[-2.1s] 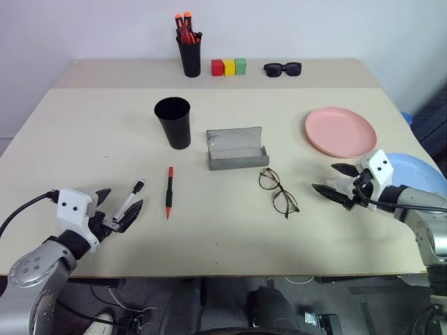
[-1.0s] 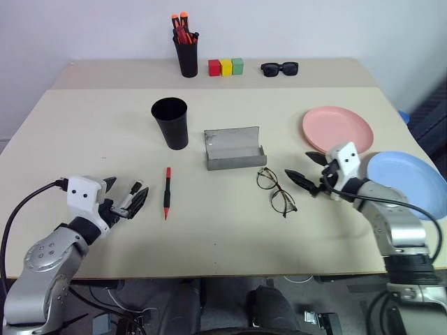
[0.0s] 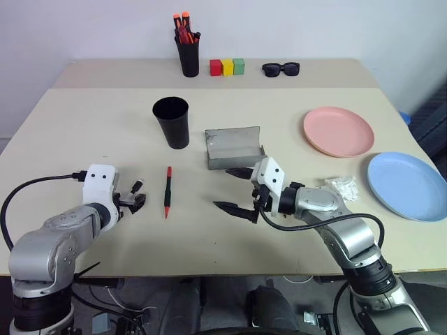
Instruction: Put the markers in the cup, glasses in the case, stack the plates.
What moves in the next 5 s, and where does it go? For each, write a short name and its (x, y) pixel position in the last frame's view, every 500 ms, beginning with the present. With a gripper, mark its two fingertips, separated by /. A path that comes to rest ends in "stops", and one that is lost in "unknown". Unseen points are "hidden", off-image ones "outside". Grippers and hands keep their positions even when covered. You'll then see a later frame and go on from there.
white marker with black cap: (129, 200) (108, 164) (87, 109) (123, 64) (157, 74) hidden hidden (168, 130) stops
left gripper: (114, 190)/(145, 195) (100, 159)/(118, 162) (84, 107)/(91, 107) (121, 65)/(127, 64) (155, 74)/(160, 74) (153, 83)/(166, 81) (145, 121)/(165, 119) (145, 183)/(167, 184) (148, 182)/(173, 183) (150, 181)/(179, 182) (153, 179)/(174, 180)
right gripper: (213, 202)/(225, 171) (209, 188)/(224, 159) (204, 158)/(224, 132) (192, 133)/(217, 111) (186, 137)/(211, 116) (185, 136)/(210, 114) (201, 157)/(219, 131) (225, 196)/(231, 163) (225, 202)/(230, 168) (225, 207)/(229, 173) (225, 207)/(230, 173)

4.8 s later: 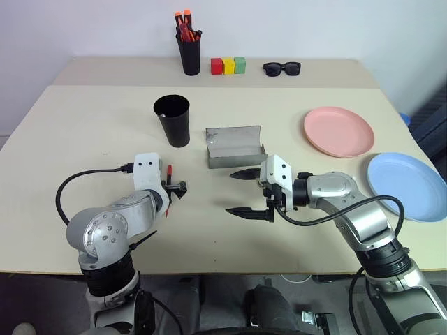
red and black pen: (168, 191) (155, 178) (130, 112) (126, 66) (152, 68) (164, 97) hidden (166, 122) stops
gray glasses case: (233, 147) (233, 147) (233, 147) (233, 147) (233, 147) (233, 147) (233, 147) (233, 147) (234, 147) (228, 158) (221, 177)
left gripper: (155, 182)/(184, 184) (151, 174)/(159, 174) (128, 113)/(135, 112) (125, 70)/(132, 69) (149, 72)/(156, 71) (154, 77)/(167, 77) (161, 58)/(179, 59) (205, 112)/(226, 126) (226, 148)/(237, 163) (222, 169)/(229, 178) (218, 187)/(222, 200)
right gripper: (225, 210)/(229, 175) (224, 203)/(230, 170) (213, 160)/(231, 136) (201, 133)/(228, 116) (198, 133)/(225, 117) (199, 133)/(227, 117) (208, 133)/(235, 115) (242, 164)/(260, 139) (258, 186)/(276, 160) (266, 193)/(282, 167) (272, 194)/(288, 171)

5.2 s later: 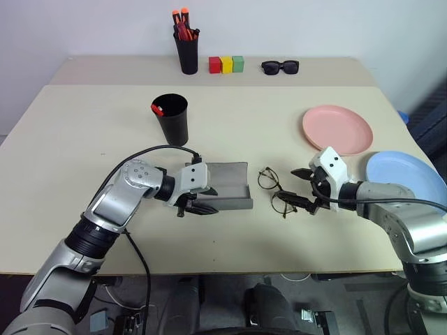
gray glasses case: (218, 186) (218, 186) (218, 186) (216, 187) (212, 187) (212, 187) (212, 187) (212, 188) (211, 193) (212, 198) (212, 198)
round-framed eyeglasses: (277, 192) (277, 192) (277, 190) (253, 181) (216, 175) (213, 184) (212, 192) (212, 192) (212, 192) hidden hidden
pink plate: (337, 130) (337, 130) (337, 130) (334, 128) (330, 126) stops
left gripper: (218, 194)/(219, 211) (205, 196)/(209, 215) (192, 199)/(199, 218) (172, 198)/(181, 214) (150, 192)/(161, 203) (160, 176)/(167, 182) (174, 159)/(177, 161) (198, 144)/(201, 146) (201, 168)/(204, 170) (202, 192)/(204, 195) (198, 183)/(200, 185)
right gripper: (275, 193)/(291, 172) (273, 191)/(286, 177) (273, 189)/(280, 182) (251, 179)/(253, 175) (216, 173)/(217, 167) (215, 177)/(216, 167) (220, 181)/(221, 168) (244, 183)/(247, 171) (256, 174)/(261, 161) (277, 151)/(283, 141) (307, 142)/(312, 133)

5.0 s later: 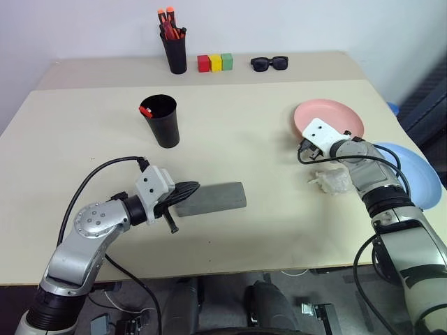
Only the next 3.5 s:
pink plate: (329, 124) (347, 120) (407, 151) (403, 173) stops
crumpled white tissue: (332, 181) (332, 181) (332, 181) (332, 181) (333, 181) (344, 177) (386, 166) (384, 169)
left gripper: (198, 183)/(200, 185) (205, 179)/(208, 181) (223, 176)/(226, 178) (226, 175)/(228, 177) (225, 177)/(227, 179) (225, 177)/(227, 179) (227, 177)/(229, 179) (158, 167)/(160, 169)
right gripper: (307, 142)/(312, 133) (326, 144)/(329, 138) (380, 174)/(382, 167) (359, 185)/(360, 173) (327, 190)/(336, 177) (343, 184)/(345, 179) (384, 174)/(389, 164) (318, 149)/(342, 125)

